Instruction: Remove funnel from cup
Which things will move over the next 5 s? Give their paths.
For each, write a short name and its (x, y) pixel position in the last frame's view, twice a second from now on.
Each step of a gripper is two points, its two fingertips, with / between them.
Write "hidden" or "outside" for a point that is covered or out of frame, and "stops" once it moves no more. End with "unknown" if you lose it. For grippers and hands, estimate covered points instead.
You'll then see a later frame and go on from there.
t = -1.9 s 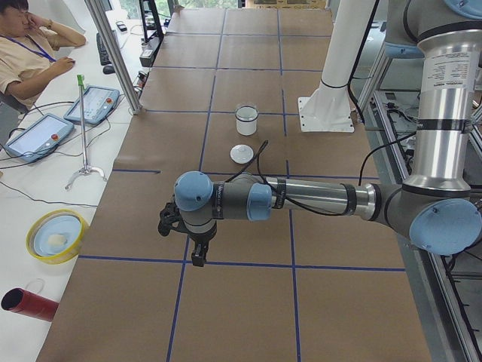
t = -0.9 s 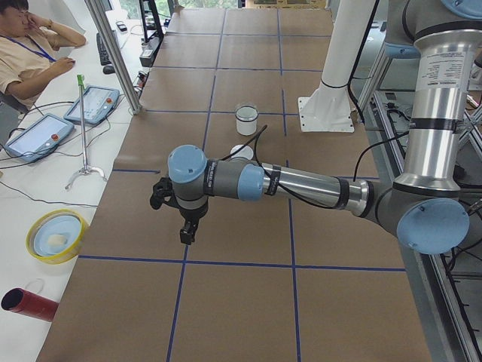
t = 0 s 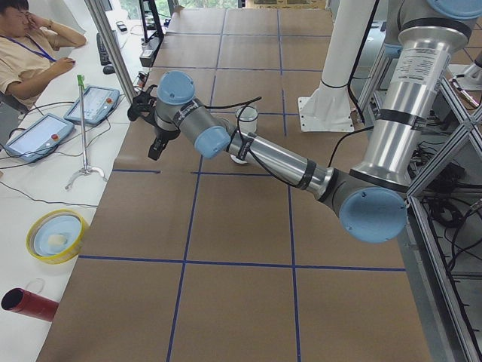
clear glass funnel: (246, 111) (246, 111) (246, 111) (246, 111) (246, 111) (245, 110) (243, 110) (223, 104) (203, 98) (190, 112) (177, 129)
robot's left gripper: (158, 156)/(171, 135) (192, 125)/(193, 106) (225, 106)/(222, 92) (237, 107)/(232, 95) (241, 108)/(237, 98) (241, 108)/(238, 102) (243, 103)/(243, 102) (238, 88)/(237, 87) (201, 87)/(201, 86) (173, 110)/(172, 109) (163, 130)/(163, 129)

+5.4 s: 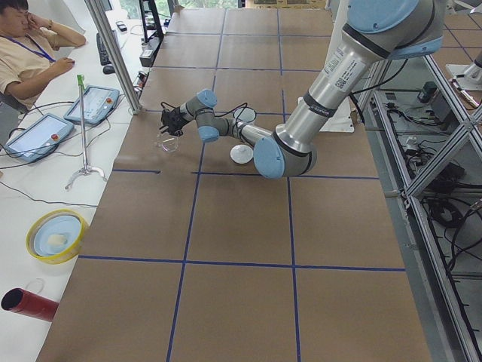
robot's left gripper: (163, 133)/(160, 129) (183, 137)/(179, 120) (205, 138)/(204, 122) (227, 146)/(227, 131) (234, 153)/(235, 138) (235, 156)/(236, 142) (237, 156)/(238, 142) (240, 156)/(240, 142) (240, 157)/(241, 143) stops

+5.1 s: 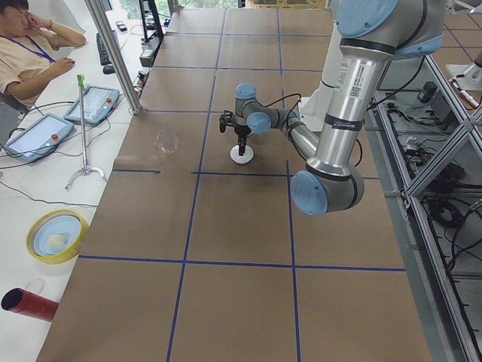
white round lid: (242, 154) (242, 144) (242, 134) (243, 121) (243, 109) (245, 110) stops
robot's left gripper: (241, 156)/(242, 147) (241, 153)/(241, 148) (242, 138)/(242, 133) (242, 111)/(242, 106) (243, 108)/(242, 103) (246, 111)/(245, 106) (247, 111)/(245, 107) (246, 111)/(245, 107) (245, 112)/(244, 108) (245, 113)/(244, 108) (245, 112)/(242, 100)

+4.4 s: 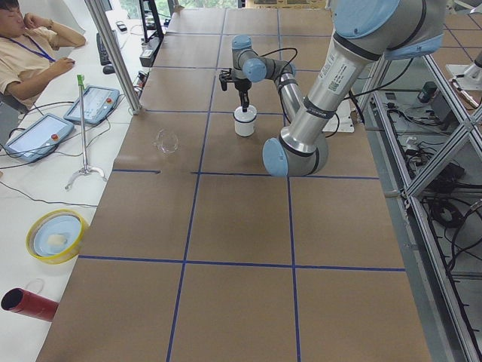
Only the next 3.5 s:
robot's left gripper: (245, 113)/(244, 108) (246, 114)/(243, 103) (239, 110)/(237, 97) (215, 123)/(219, 108) (193, 172)/(201, 153) (200, 257)/(211, 230) (214, 281)/(224, 252) (212, 273)/(220, 244)

